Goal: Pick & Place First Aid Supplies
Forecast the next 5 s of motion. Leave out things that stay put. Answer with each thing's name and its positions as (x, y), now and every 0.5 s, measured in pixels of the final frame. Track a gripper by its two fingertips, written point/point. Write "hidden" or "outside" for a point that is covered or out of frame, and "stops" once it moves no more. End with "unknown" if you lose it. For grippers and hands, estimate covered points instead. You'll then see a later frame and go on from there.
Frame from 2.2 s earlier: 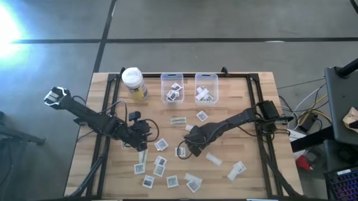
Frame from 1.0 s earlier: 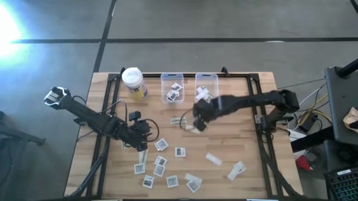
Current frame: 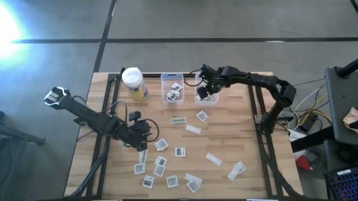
robot's left gripper: (151, 128)/(152, 133) (151, 128)/(152, 133) (151, 128)/(152, 133) (150, 129)/(151, 134) (147, 130)/(148, 135) (138, 134)/(138, 138) (133, 135)/(132, 140) (132, 131)/(133, 136) (133, 131)/(133, 136) stops
robot's right gripper: (209, 92)/(209, 92) (208, 95)/(208, 95) (208, 96)/(209, 95) (206, 95)/(210, 93) (206, 98)/(208, 96) (204, 106)/(206, 104) (204, 107)/(205, 105) stops

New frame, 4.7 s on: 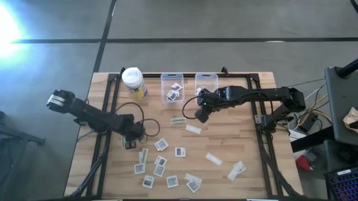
square wipe packet: hidden hidden hidden hidden (167, 104) (170, 98) (175, 90) (175, 92) (174, 94) stops
robot's left gripper: (134, 132)/(134, 136) (135, 133)/(135, 136) (137, 134)/(137, 134) (149, 128)/(149, 128) (163, 112)/(163, 112) (169, 92)/(169, 92) (174, 88)/(174, 88) (173, 92)/(173, 92) (172, 91)/(173, 94) (168, 91)/(170, 95) (168, 106)/(169, 111)
robot's right gripper: (203, 108)/(204, 107) (203, 110)/(204, 108) (203, 110)/(204, 108) (202, 114)/(204, 113) (203, 125)/(204, 123) (204, 130)/(205, 128) (204, 131)/(205, 129) (205, 131)/(206, 130) (206, 132)/(207, 130) (207, 135)/(208, 134) (210, 145)/(212, 143)

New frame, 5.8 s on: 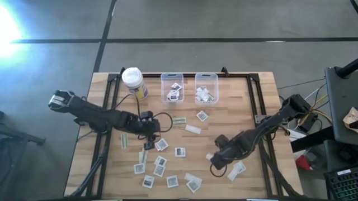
white wrapped bandage: (214, 159) (214, 159) (214, 159) hidden (214, 159) hidden hidden (209, 153) (207, 140) (205, 119) (203, 97)
robot's right gripper: (221, 159)/(224, 156) (218, 162)/(221, 160) (213, 171)/(214, 170) (220, 168)/(222, 166) (219, 167)/(222, 163) (219, 166)/(221, 162) (219, 164)/(220, 163) (217, 160)/(217, 160) (210, 144)/(210, 144) (208, 115)/(208, 115) (214, 93)/(214, 93)

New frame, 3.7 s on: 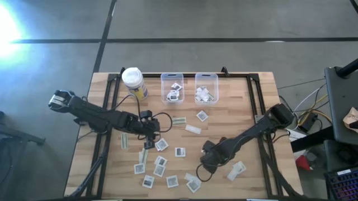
white wrapped bandage: (209, 153) (206, 131) (204, 110) (202, 93) stops
robot's left gripper: (159, 128)/(159, 134) (156, 128)/(156, 134) (154, 130)/(154, 136) (154, 130)/(154, 136) (154, 130)/(154, 136) (153, 130)/(154, 136) (150, 134)/(150, 139) (142, 139)/(143, 144) (133, 145)/(136, 149) (128, 148)/(132, 151) (123, 143)/(128, 145)
robot's right gripper: (215, 157)/(215, 157) (208, 133)/(208, 133) (210, 104)/(210, 104) (215, 92)/(215, 92) (211, 97)/(211, 97) (210, 97)/(211, 96) (209, 96)/(213, 94) (207, 103)/(209, 101) (203, 112)/(205, 110) stops

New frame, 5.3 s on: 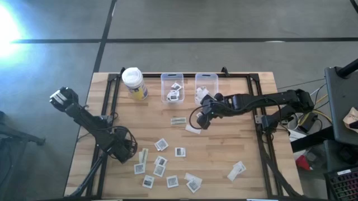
robot's left gripper: (123, 143)/(128, 144) (123, 143)/(128, 144) (125, 144)/(126, 144) (125, 144)/(126, 145) (130, 142)/(130, 142) (124, 145)/(128, 147) (125, 145)/(130, 148) (125, 145)/(131, 148) (124, 144)/(129, 146) (127, 146)/(128, 146) (136, 144)/(136, 144)
robot's right gripper: (201, 112)/(202, 111) (201, 116)/(202, 114) (200, 116)/(201, 114) (200, 116)/(201, 114) (200, 119)/(201, 118) (200, 121)/(201, 119) (200, 121)/(201, 119) (200, 121)/(201, 119) (200, 121)/(201, 119) (200, 121)/(201, 119) (199, 126)/(199, 125)

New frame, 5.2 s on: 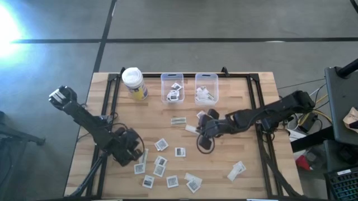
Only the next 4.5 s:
green-printed wrapped bandage: hidden (154, 143) (159, 143) (165, 141) (170, 138) (172, 136) (173, 135) (174, 134) (175, 133) (176, 130)
robot's left gripper: (139, 143)/(139, 143) (152, 144)/(152, 145) (161, 142)/(161, 142) (167, 143)/(167, 143) (172, 139)/(172, 139) (174, 135)/(174, 135) (174, 135)/(174, 135) (175, 133)/(175, 133) (175, 133)/(175, 133) (173, 131)/(173, 135)
robot's right gripper: (196, 131)/(197, 129) (192, 134)/(193, 132) (187, 134)/(187, 130) (183, 137)/(183, 132) (183, 140)/(183, 133) (182, 138)/(181, 130) (178, 139)/(177, 131) (177, 137)/(176, 132) (177, 134)/(177, 134) (177, 131)/(177, 131)

